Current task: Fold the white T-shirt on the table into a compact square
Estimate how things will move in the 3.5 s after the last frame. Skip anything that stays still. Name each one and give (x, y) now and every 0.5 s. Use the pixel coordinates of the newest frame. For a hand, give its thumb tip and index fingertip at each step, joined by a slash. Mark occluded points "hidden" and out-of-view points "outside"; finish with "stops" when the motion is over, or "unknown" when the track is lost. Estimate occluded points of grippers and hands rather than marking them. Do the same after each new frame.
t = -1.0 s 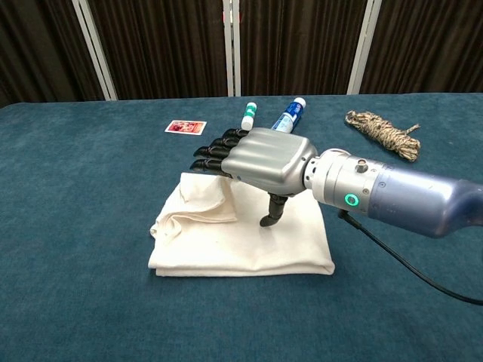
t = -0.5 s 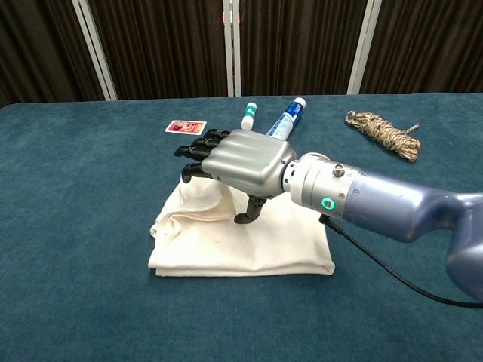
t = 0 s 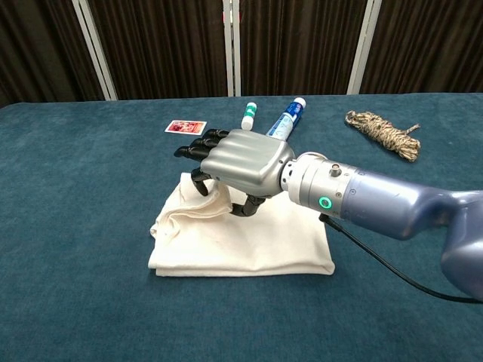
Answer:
silver five-fingered robot hand: (229, 209)/(205, 193) (214, 199)/(198, 187) (196, 191)/(187, 180) (203, 185)/(184, 166) (209, 169)/(163, 122) (257, 144)/(204, 82) (348, 121)/(294, 41) outside

